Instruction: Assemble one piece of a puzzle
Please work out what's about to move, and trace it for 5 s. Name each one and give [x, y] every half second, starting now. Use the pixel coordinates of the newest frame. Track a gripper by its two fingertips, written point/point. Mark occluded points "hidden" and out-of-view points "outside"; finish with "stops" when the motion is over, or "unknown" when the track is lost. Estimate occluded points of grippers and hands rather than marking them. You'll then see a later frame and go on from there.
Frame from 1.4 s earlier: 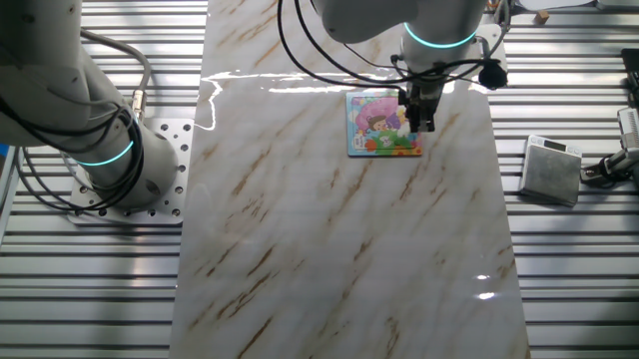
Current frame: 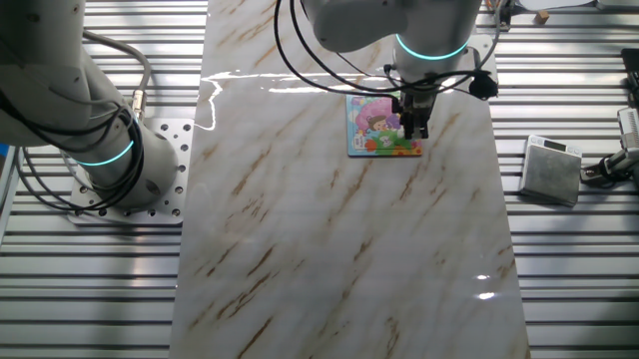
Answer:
gripper: [410, 132]/[410, 132] [409, 130]/[409, 130] [409, 131]/[409, 131] [404, 135]/[404, 135] [404, 137]/[404, 137] [404, 134]/[404, 134] [403, 127]/[403, 127] [401, 121]/[401, 121] stops

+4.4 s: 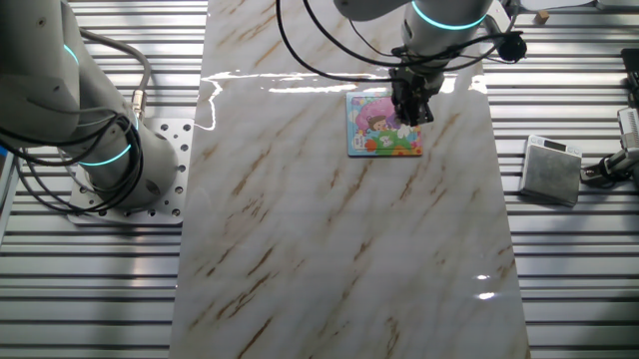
gripper: [400, 121]/[400, 121] [399, 121]/[399, 121] [398, 122]/[398, 122] [398, 122]/[398, 122] [398, 124]/[398, 124] [408, 155]/[408, 155] [429, 187]/[429, 187] [436, 197]/[436, 197] [435, 197]/[435, 197] [435, 199]/[435, 199] [438, 225]/[438, 225]

